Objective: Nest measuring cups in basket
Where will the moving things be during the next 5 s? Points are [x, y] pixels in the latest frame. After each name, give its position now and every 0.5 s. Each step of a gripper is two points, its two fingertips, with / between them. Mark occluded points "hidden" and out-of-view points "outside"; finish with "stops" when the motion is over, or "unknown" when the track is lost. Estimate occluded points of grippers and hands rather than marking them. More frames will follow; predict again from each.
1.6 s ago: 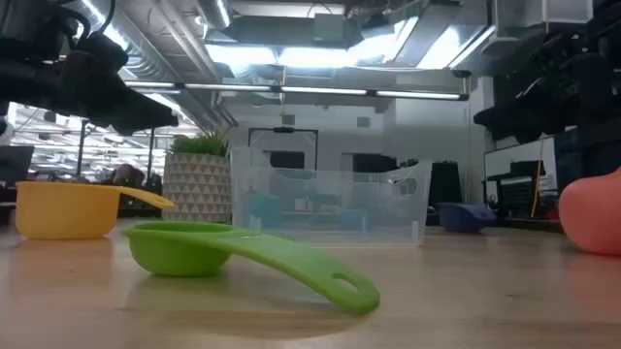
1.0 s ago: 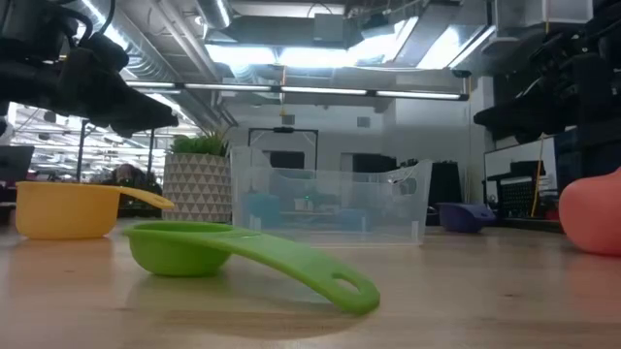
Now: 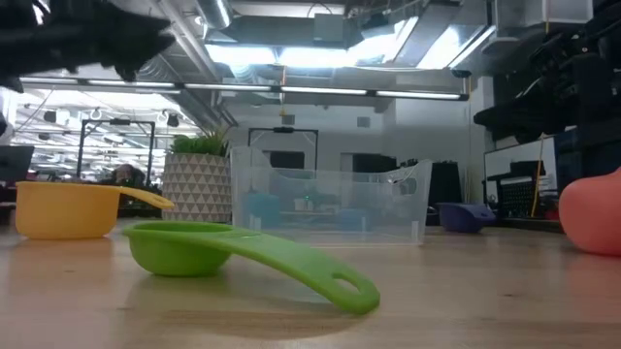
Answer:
robot's left gripper: [174, 31]/[170, 17] [207, 10]/outside outside [298, 30]/[310, 16] [325, 90]/[337, 85] [321, 150]/[331, 149] [316, 190]/[326, 191] [315, 199]/[324, 200] [306, 220]/[314, 224] stops

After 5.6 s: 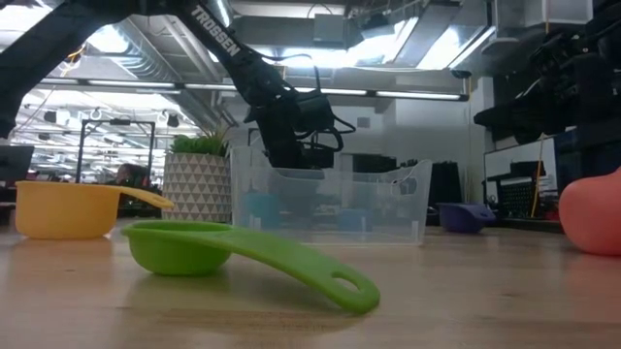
teal measuring cup: [268, 209] [269, 208] [289, 183] [322, 143] [350, 106] [356, 81] [359, 71] [359, 71] [362, 68] [368, 55] [374, 14]
robot's left gripper: [304, 222]/[309, 224] [305, 222]/[309, 224] [326, 200]/[331, 201] [366, 142]/[372, 140] [392, 84]/[398, 79] [402, 50]/[408, 45] [402, 50]/[408, 45] [402, 50]/[408, 45] [403, 50]/[408, 45] [416, 30]/[421, 23] outside
robot's right gripper: [476, 120]/[474, 122] [476, 120]/[474, 122] [476, 120]/[474, 122] [474, 115]/[472, 117] [468, 100]/[467, 103] [466, 90]/[466, 93] [466, 88]/[465, 91] [466, 89]/[465, 92] [465, 81]/[470, 94] [456, 61]/[457, 74] [421, 35]/[419, 47]

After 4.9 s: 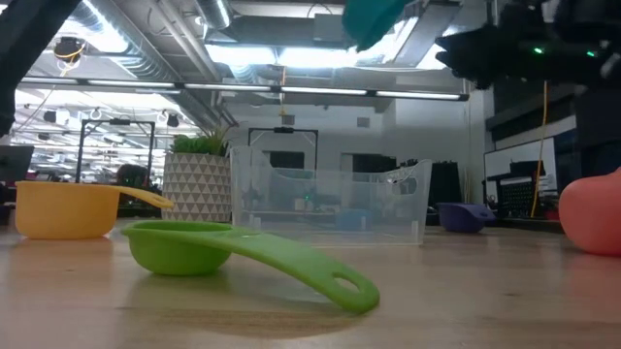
teal measuring cup: [375, 15] [372, 10] [369, 5] [364, 2] [354, 6] [348, 30] [334, 51] [313, 80] [293, 124] [274, 168] [267, 186]
robot's left gripper: outside outside outside outside outside outside outside [211, 53]/[210, 47] [195, 89]/[194, 84] stops
robot's right gripper: [433, 43]/[432, 55] [383, 12]/[378, 24] outside/[351, 11] [351, 5]/[349, 8] [349, 10]/[349, 11] [346, 50]/[346, 51] [343, 65]/[343, 65] [303, 108]/[303, 108] [281, 165]/[281, 166] [282, 195]/[282, 195] [286, 198]/[286, 199]

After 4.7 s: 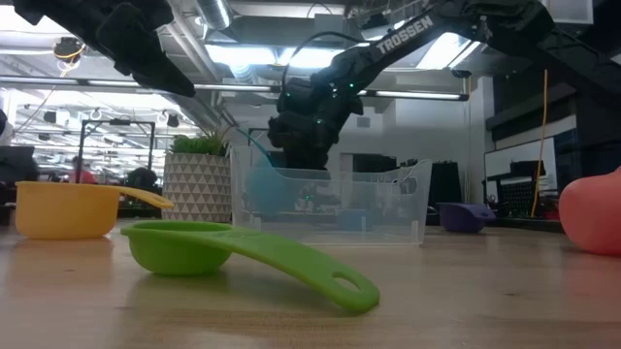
teal measuring cup: [266, 186] [267, 187] [268, 187] [268, 187] [264, 184] [253, 178] [246, 175] [245, 176] [243, 179] [243, 178] [263, 167]
robot's left gripper: [195, 92]/[194, 88] [199, 93]/[198, 89] [208, 107]/[213, 100] [216, 135]/[226, 125] [226, 129]/[235, 116] [226, 128]/[236, 115] [224, 130]/[231, 120] [228, 125]/[228, 125] [228, 125]/[228, 125] [228, 125]/[228, 125] [239, 115]/[239, 115]
robot's right gripper: [282, 195]/[283, 196] [286, 198]/[286, 199] [286, 199]/[287, 199] [286, 199]/[287, 200] [281, 197]/[281, 197] [265, 190]/[265, 191] [264, 190]/[264, 191] [263, 190]/[263, 191] [260, 187]/[262, 190] [281, 158]/[282, 163] [307, 135]/[307, 140]

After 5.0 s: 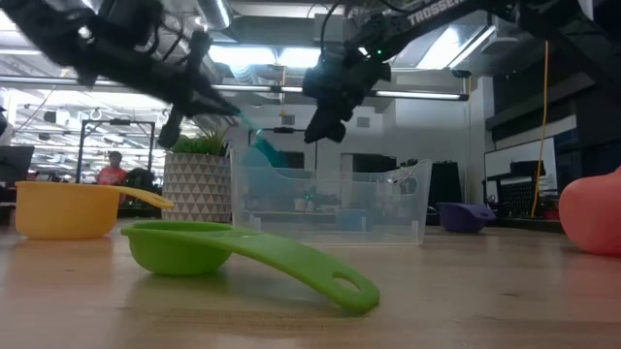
teal measuring cup: [263, 167] [255, 182] [249, 195] [253, 201] [249, 203] [243, 206] stops
robot's left gripper: [239, 115]/[239, 115] [216, 146]/[216, 146] [209, 158]/[210, 158] [199, 177]/[200, 175] [196, 181]/[202, 171] [181, 201]/[191, 188] [185, 189]/[195, 177] [178, 189]/[188, 177] [187, 123]/[197, 110] [103, 125]/[121, 117] [1, 149]/[28, 148]
robot's right gripper: [307, 135]/[307, 140] [294, 127]/[294, 132] [292, 126]/[292, 131] [292, 126]/[292, 131] [292, 126]/[292, 131] [292, 127]/[292, 131] [300, 131]/[299, 136] [308, 132]/[307, 137] [334, 100]/[333, 105] [341, 95]/[339, 100] [340, 95]/[338, 100]

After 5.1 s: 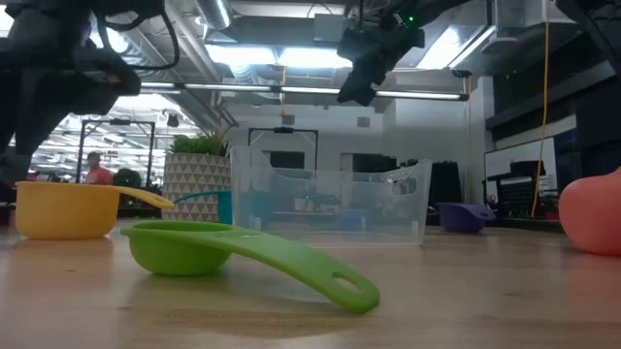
yellow measuring cup: [76, 208] [76, 208] [75, 208] [79, 208] [88, 207] [199, 141] [247, 120] [247, 118] [240, 152] stops
robot's left gripper: outside/[21, 155] [5, 179]/[30, 182] [5, 201]/[29, 205] [23, 203]/[32, 205] [58, 190]/[63, 191] [204, 124]/[204, 124] [254, 103]/[253, 104] [261, 100]/[258, 101] [256, 137]/[253, 138] [261, 140]/[256, 141] [262, 140]/[257, 141]
robot's right gripper: [340, 94]/[338, 100] [340, 94]/[338, 99] [339, 94]/[338, 99] [339, 94]/[338, 99] [344, 88]/[342, 94] [354, 91]/[352, 96] stops

